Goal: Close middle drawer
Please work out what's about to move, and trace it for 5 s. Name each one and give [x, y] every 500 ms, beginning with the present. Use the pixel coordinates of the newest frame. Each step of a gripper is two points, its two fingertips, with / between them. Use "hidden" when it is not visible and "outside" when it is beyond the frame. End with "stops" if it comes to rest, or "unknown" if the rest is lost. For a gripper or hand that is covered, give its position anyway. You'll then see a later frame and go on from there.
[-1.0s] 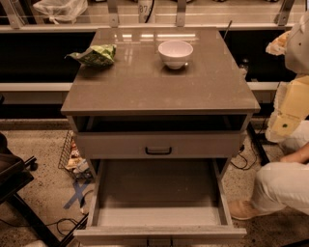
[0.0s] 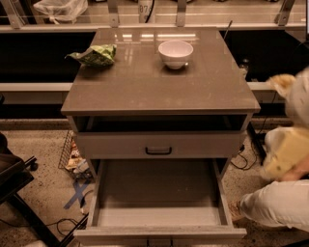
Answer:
robot gripper: [268, 81]/[264, 174] [269, 136]/[260, 222] [266, 173]/[257, 245] [263, 177]/[254, 245] [252, 201]/[246, 245] [244, 219]/[239, 245] outside outside outside [193, 243]/[192, 245] [189, 234]/[188, 237]

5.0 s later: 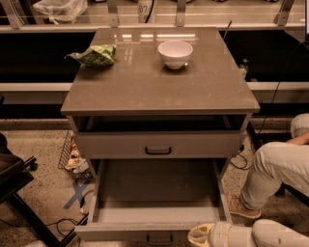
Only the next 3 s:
grey drawer with black handle: [159, 198] [159, 189] [159, 178] [158, 173] [158, 168] [158, 163] [158, 157]
robot gripper: [189, 234]/[188, 237] [188, 230]/[188, 234] [186, 224]/[185, 227] [181, 208]/[181, 211] [179, 197]/[179, 201] [179, 189]/[179, 192] [179, 181]/[179, 184]

